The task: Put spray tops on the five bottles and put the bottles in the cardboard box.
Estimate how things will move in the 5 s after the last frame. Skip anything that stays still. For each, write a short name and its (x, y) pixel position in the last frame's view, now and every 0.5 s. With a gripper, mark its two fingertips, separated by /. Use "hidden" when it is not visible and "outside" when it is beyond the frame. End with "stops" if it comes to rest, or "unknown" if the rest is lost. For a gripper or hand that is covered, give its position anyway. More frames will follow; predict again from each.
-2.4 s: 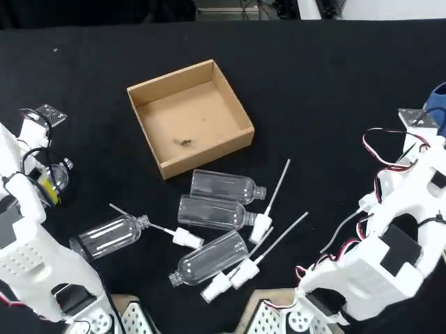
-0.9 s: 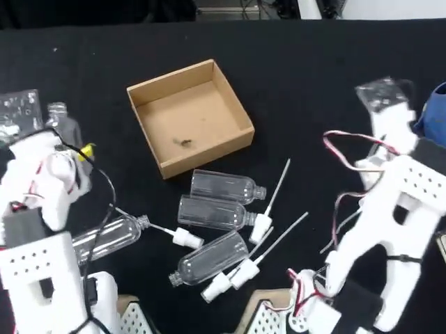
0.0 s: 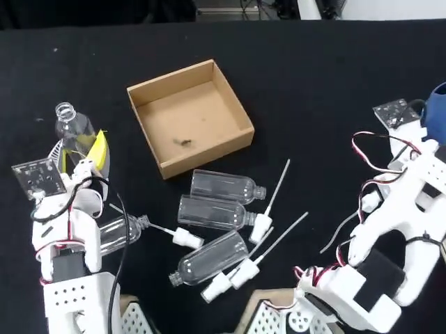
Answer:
white spray top with tube: (358, 214) (358, 214) (358, 214) (356, 211) (354, 208) (353, 206) (353, 206) (366, 188) (372, 179) (370, 180) (367, 181)
right gripper: (382, 174)/(392, 180) (375, 186)/(396, 192) (373, 190)/(392, 205) (376, 193)/(388, 209) (379, 196)/(384, 214) (381, 199)/(381, 217) (382, 202)/(378, 217) (389, 196)/(380, 207) (391, 193)/(379, 202) (389, 193)/(376, 202) (387, 188)/(368, 198)

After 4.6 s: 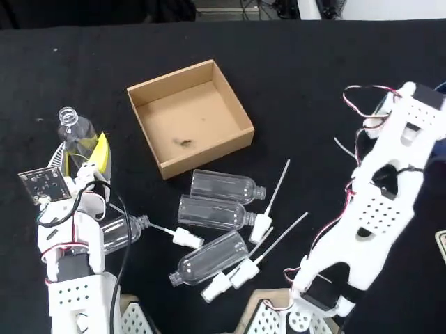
white spray top with tube: (370, 180) (367, 182) (367, 182) (367, 182) (364, 187) (362, 189) (362, 189) (362, 189) (366, 184) (370, 179) (374, 173)
right gripper: (388, 192)/(375, 201) (387, 187)/(367, 198) (383, 172)/(357, 182) (376, 170)/(349, 180) (369, 176)/(346, 182) (379, 175)/(355, 180) (393, 191)/(371, 202) (392, 204)/(376, 217) (394, 200)/(380, 214) (397, 193)/(384, 206) (400, 185)/(389, 198)

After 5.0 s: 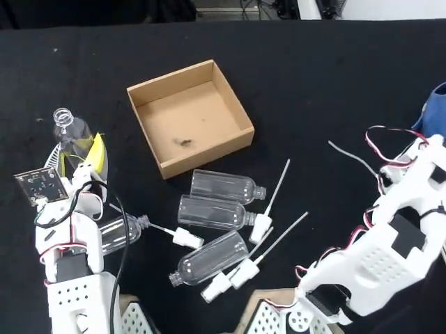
white spray top with tube: (374, 173) (373, 174) (372, 175) (371, 181) (370, 190) (371, 194) (371, 194) (371, 194) (371, 194) (373, 187) (369, 154)
right gripper: (400, 185)/(389, 198) (398, 183)/(388, 195) (397, 182)/(386, 194) (392, 181)/(381, 194) (384, 179)/(373, 194) (384, 175)/(371, 194) (400, 181)/(388, 201) (399, 184)/(389, 205) (397, 188)/(389, 208) (397, 181)/(392, 196) (387, 134)/(392, 144)

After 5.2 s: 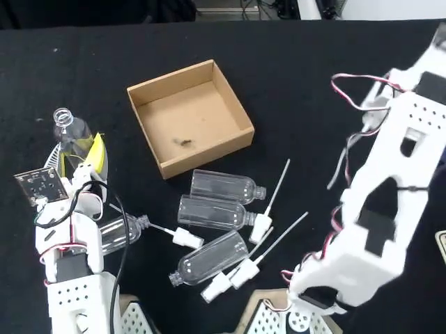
clear plastic bottle: (75, 143) (112, 140) (128, 141) (140, 142) (152, 144) (162, 145) stops
white spray top with tube: (362, 132) (280, 73) (211, 59) (199, 55) (187, 52) (175, 50) (163, 59) (163, 56) (159, 85) (156, 119) (155, 125)
left gripper: (60, 143)/(98, 134) (96, 138)/(135, 135) (112, 138)/(152, 138) (124, 139)/(163, 142) (136, 141)/(175, 145) (145, 142)/(184, 148) stops
right gripper: (374, 102)/(388, 109) (282, 45)/(301, 42) (201, 26)/(225, 21) (190, 23)/(215, 17) (180, 19)/(204, 14) (169, 20)/(193, 14) (155, 34)/(180, 31) (154, 29)/(179, 22) (147, 62)/(170, 54) (139, 103)/(161, 89) (146, 92)/(158, 85)

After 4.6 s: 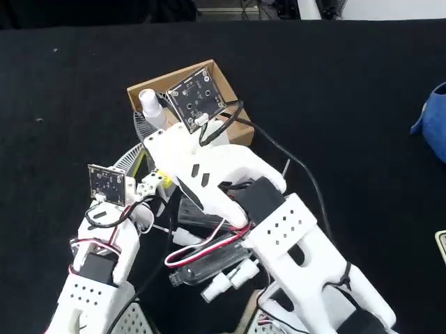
clear plastic bottle: (162, 145) (162, 145) (162, 145) (162, 145) (116, 142) (40, 148) (18, 142) (6, 136) (15, 153) hidden hidden
white spray top with tube: (155, 125) (155, 125) (155, 128) (155, 128) (112, 121) (33, 126) (13, 122) hidden (8, 134) hidden hidden
left gripper: (145, 142)/(184, 148) (145, 142)/(184, 148) (146, 143)/(185, 149) (145, 142)/(184, 148) (100, 139)/(139, 140) (20, 144)/(60, 132) (0, 141)/(36, 124) (0, 139)/(20, 121) (0, 153)/(30, 137) (0, 165)/(17, 145) (0, 177)/(4, 153)
right gripper: (137, 111)/(159, 96) (148, 88)/(157, 82) (138, 99)/(146, 93) (136, 104)/(144, 98) (205, 100)/(214, 93) (225, 135)/(234, 131) (228, 142)/(237, 139) stops

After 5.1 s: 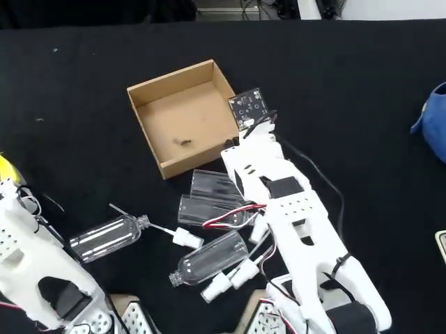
left gripper: (0, 180)/(1, 155) outside outside (0, 207)/(1, 184) outside outside outside outside outside outside (0, 122)/(15, 105)
right gripper: (226, 144)/(236, 141) (226, 144)/(236, 141) (226, 144)/(236, 141) (226, 144)/(236, 141) (226, 144)/(236, 141) (226, 144)/(236, 141) (226, 144)/(236, 141) (226, 144)/(236, 141) (226, 144)/(236, 141) (226, 144)/(236, 141) (236, 139)/(245, 136)

